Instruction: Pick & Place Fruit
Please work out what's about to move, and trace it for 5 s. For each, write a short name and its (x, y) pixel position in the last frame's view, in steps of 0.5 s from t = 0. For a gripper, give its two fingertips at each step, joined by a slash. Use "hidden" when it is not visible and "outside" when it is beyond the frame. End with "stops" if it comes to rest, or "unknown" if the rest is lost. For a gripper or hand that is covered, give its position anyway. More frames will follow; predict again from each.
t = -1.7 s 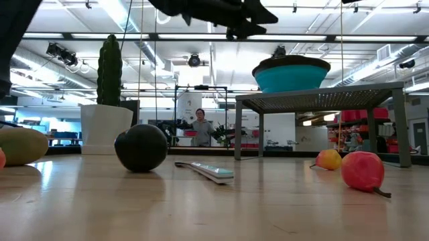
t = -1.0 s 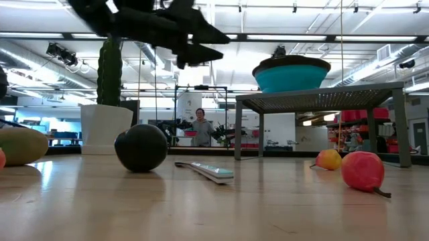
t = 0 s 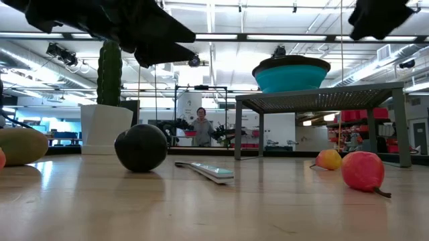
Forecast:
small yellow-red pear: (328, 159) (328, 159) (328, 159) (328, 159) (328, 159) (328, 159) (328, 159) (328, 159) (328, 149) (314, 87) (295, 19)
robot's left gripper: (195, 54)/(195, 37) (192, 52)/(191, 32) (201, 46)/(204, 33) (207, 55)/(207, 43) (187, 59)/(186, 46) (186, 63)/(185, 48) (185, 66)/(185, 52) (184, 72)/(185, 59) (184, 74)/(184, 61) stops
robot's right gripper: (368, 21)/(352, 42) (392, 47)/(373, 66) (383, 65)/(363, 77) (359, 86)/(342, 92) (324, 105)/(318, 106) (331, 143)/(323, 134) (345, 165)/(337, 151) (323, 172)/(323, 161) (327, 174)/(326, 168) (309, 94)/(309, 97) (287, 26)/(293, 27)

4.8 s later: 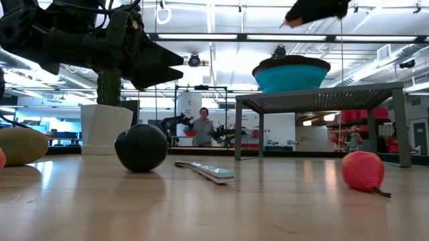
red pear: (363, 171) (363, 171) (363, 171) (363, 171) (363, 171) (363, 171) (363, 171) (363, 171) (363, 171) (363, 171) (392, 172)
robot's left gripper: (184, 75)/(184, 62) (183, 76)/(183, 63) (183, 77)/(183, 64) (183, 77)/(183, 64) (182, 79)/(183, 67) (181, 81)/(183, 68) (180, 80)/(182, 66) (179, 81)/(182, 65) (177, 76)/(179, 59) (175, 76)/(178, 60) (173, 84)/(177, 71)
robot's right gripper: (286, 21)/(290, 25) (282, 46)/(287, 47) (285, 65)/(291, 66) (282, 66)/(291, 67) (272, 41)/(279, 48) (281, 6)/(280, 23) (303, 3)/(290, 28) outside/(294, 34) (362, 51)/(307, 84) (408, 120)/(338, 125) (395, 166)/(337, 154)

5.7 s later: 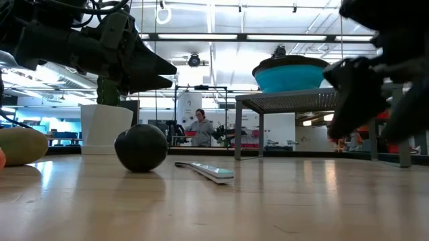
red pear: hidden (428, 172) (428, 172) (428, 172) (419, 138) (366, 81) (289, 26) hidden hidden hidden hidden
robot's right gripper: (383, 138)/(332, 136) outside/(399, 148) outside/(390, 148) outside/(409, 175) outside/(416, 174) outside/(316, 3) (284, 30)/(289, 30) (286, 55)/(291, 54) (285, 57)/(294, 55) (277, 45)/(286, 45) (274, 14)/(275, 30)

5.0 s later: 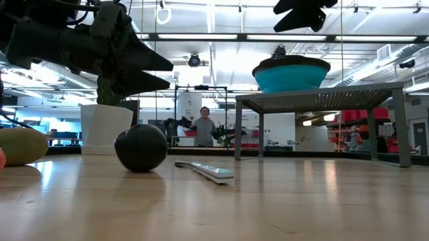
robot's left gripper: (170, 85)/(173, 68) (161, 80)/(161, 57) (156, 78)/(158, 55) (164, 58)/(166, 27) (161, 40)/(166, 9) (147, 33)/outside (149, 42)/(152, 16) (153, 63)/(157, 45) (151, 57)/(157, 42) (146, 53)/(150, 35) (144, 57)/(149, 39)
robot's right gripper: (274, 14)/(275, 30) (252, 26)/(250, 43) (207, 19)/(212, 31) (215, 27)/(217, 39) (217, 28)/(220, 42) (211, 28)/(214, 44) (194, 46)/(200, 58) (169, 80)/(177, 86) (139, 100)/(151, 105) (134, 128)/(148, 128) (133, 149)/(146, 145)

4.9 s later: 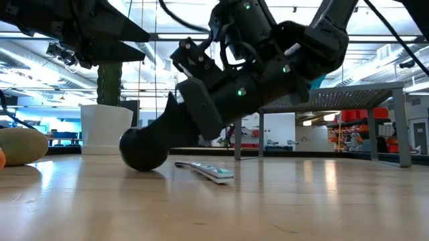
dark avocado: (144, 148) (145, 147) (212, 79) (252, 38) hidden hidden hidden hidden hidden hidden hidden
robot's left gripper: (145, 56)/(149, 38) (144, 59)/(148, 41) (145, 52)/(147, 32) (145, 49)/(147, 29) (147, 51)/(149, 32) (147, 51)/(149, 32) (147, 51)/(149, 33) (147, 52)/(149, 33) (145, 57)/(147, 38) (146, 57)/(149, 39) (151, 61)/(156, 42)
robot's right gripper: (132, 148)/(146, 144) (133, 148)/(146, 144) (201, 82)/(208, 83) (261, 38)/(268, 38) (277, 61)/(288, 57) (278, 65)/(290, 61) (263, 18)/(274, 28) (253, 21)/(257, 36) (233, 40)/(237, 54) (216, 19)/(225, 38) (218, 37)/(225, 57)

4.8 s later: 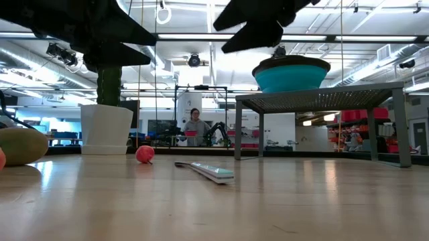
yellow-green mango: (17, 147) (17, 147) (17, 147) (17, 147) (17, 147) (17, 147) (17, 147) (12, 146) (5, 146) (9, 146) (11, 146)
robot's left gripper: (150, 60)/(156, 42) (149, 66)/(152, 45) (139, 67)/(141, 41) (139, 67)/(142, 42) (147, 71)/(152, 52) (126, 98)/(126, 71) (72, 119)/(81, 112) (56, 127)/(68, 128) (46, 140)/(60, 146) (51, 138)/(62, 145) (74, 107)/(86, 105)
robot's right gripper: (216, 30)/(223, 51) (217, 39)/(224, 58) (217, 37)/(225, 57) (219, 33)/(226, 55) (217, 36)/(225, 57) (205, 60)/(215, 75) (206, 65)/(214, 79) (206, 65)/(215, 80) (206, 65)/(215, 80) (206, 65)/(215, 80) (215, 77)/(220, 86)

